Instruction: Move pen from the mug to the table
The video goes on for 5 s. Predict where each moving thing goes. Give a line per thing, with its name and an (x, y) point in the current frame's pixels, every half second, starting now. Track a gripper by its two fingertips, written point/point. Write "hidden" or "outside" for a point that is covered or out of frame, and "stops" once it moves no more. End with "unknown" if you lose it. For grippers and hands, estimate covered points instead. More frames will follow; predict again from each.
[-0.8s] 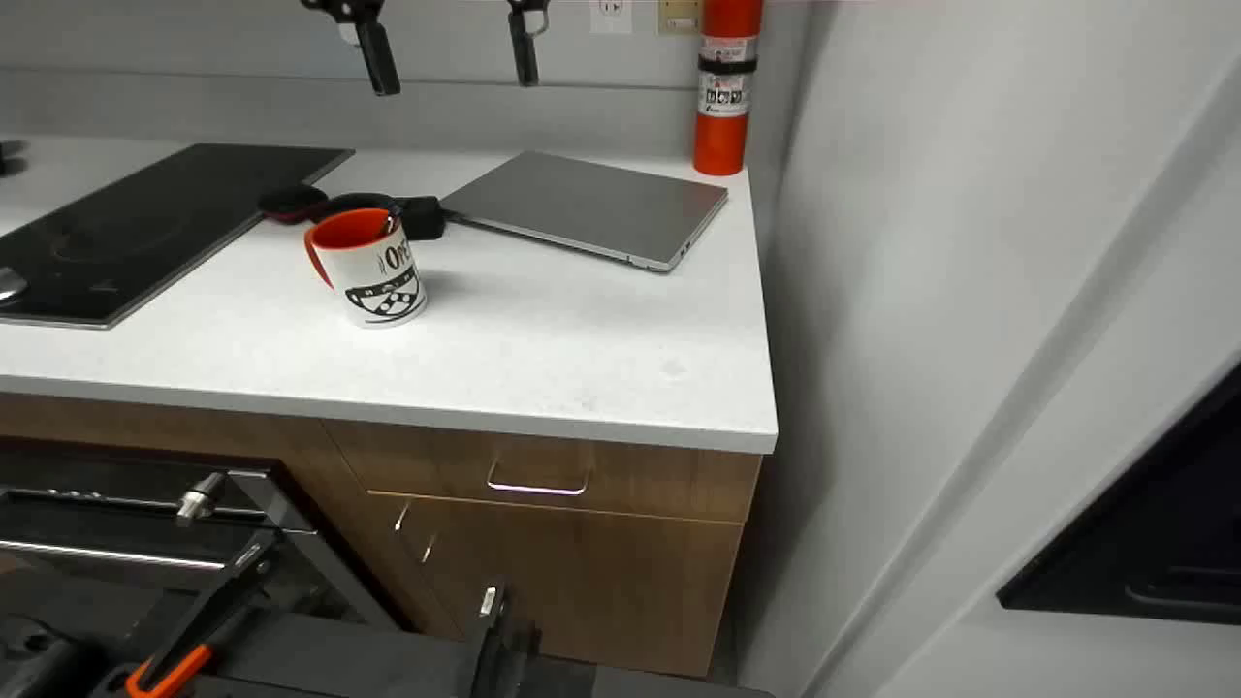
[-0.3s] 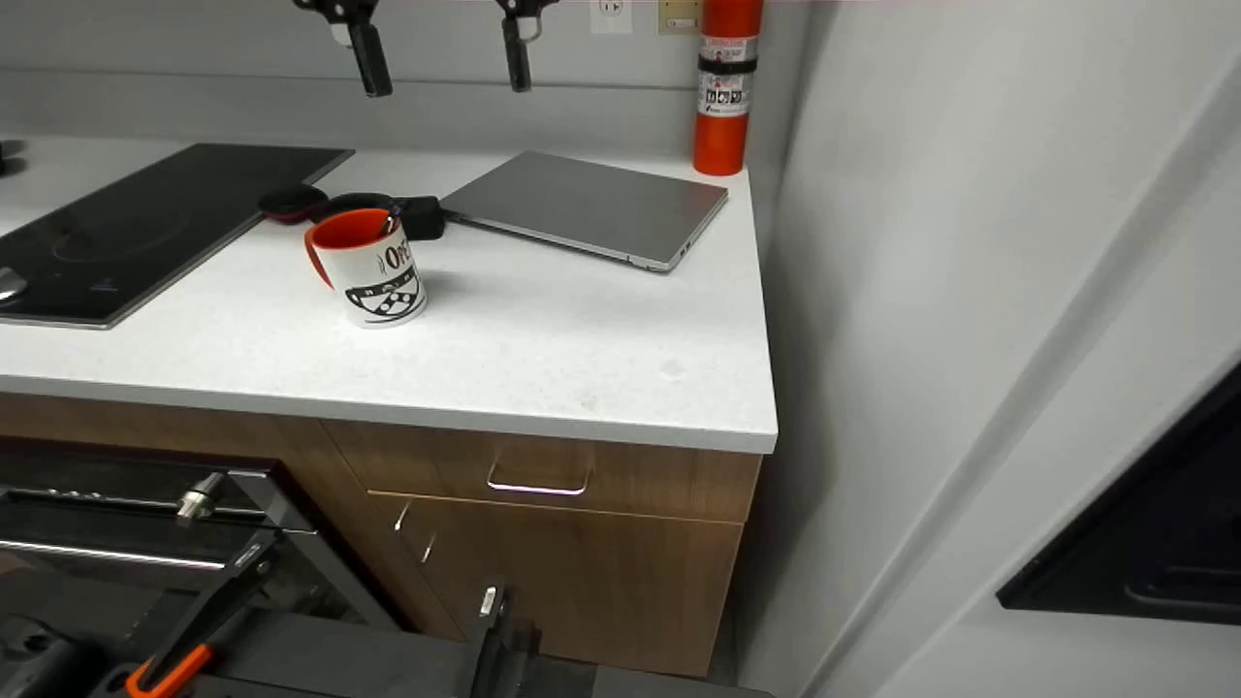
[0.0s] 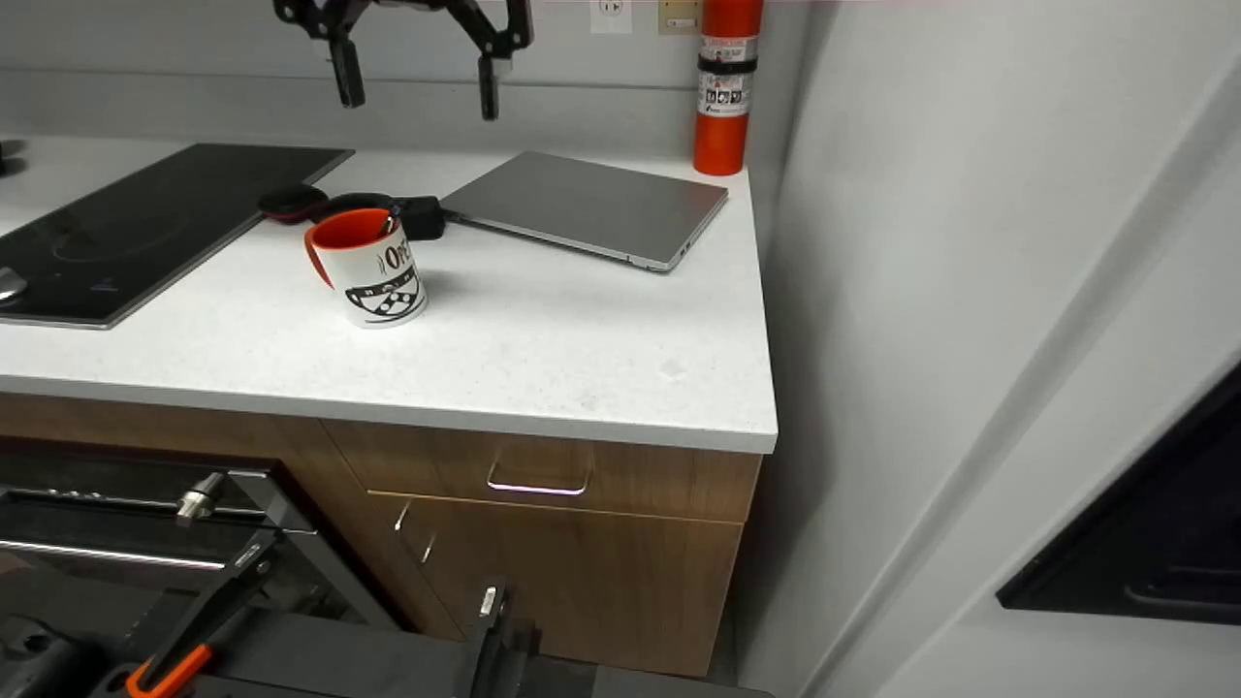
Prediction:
black pen: (386, 258) (386, 258) (386, 258) (386, 258) (386, 258) (385, 258) (401, 236) (426, 204) (451, 171) (487, 218) (526, 292)
gripper: (492, 114)/(363, 104) (451, 191)/(342, 171) (454, 200)/(347, 180) (457, 224)/(360, 195) (445, 241)/(361, 211) (400, 242)/(368, 231) (375, 215)/(362, 210) (375, 168)/(361, 163) (430, 135)/(415, 129) (500, 236)/(488, 232) (536, 324)/(525, 322)

